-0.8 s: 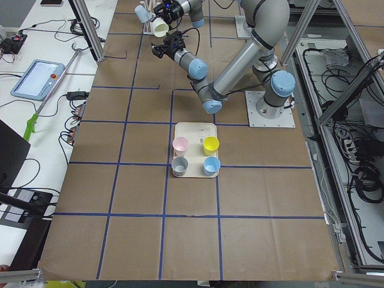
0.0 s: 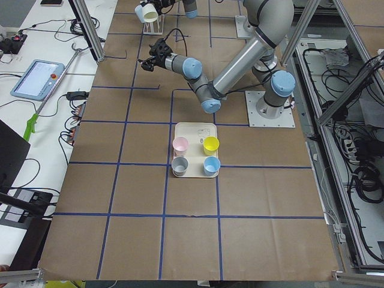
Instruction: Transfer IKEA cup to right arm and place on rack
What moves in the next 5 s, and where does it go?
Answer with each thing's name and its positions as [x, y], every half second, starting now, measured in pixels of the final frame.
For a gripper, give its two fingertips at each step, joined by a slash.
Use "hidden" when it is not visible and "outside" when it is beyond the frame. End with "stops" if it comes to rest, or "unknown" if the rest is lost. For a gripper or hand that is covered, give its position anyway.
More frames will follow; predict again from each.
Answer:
cream plastic cup: [149, 12] [144, 3] hidden hidden hidden hidden hidden hidden hidden hidden hidden
robot's left gripper: [140, 60]/[150, 47] [137, 63]/[142, 48] [151, 61]/[152, 47] [174, 49]/[173, 36] [181, 52]/[180, 39] [180, 53]/[180, 40] [179, 53]/[179, 41] stops
robot's right gripper: [142, 8]/[145, 17] outside outside outside outside outside outside outside outside outside outside

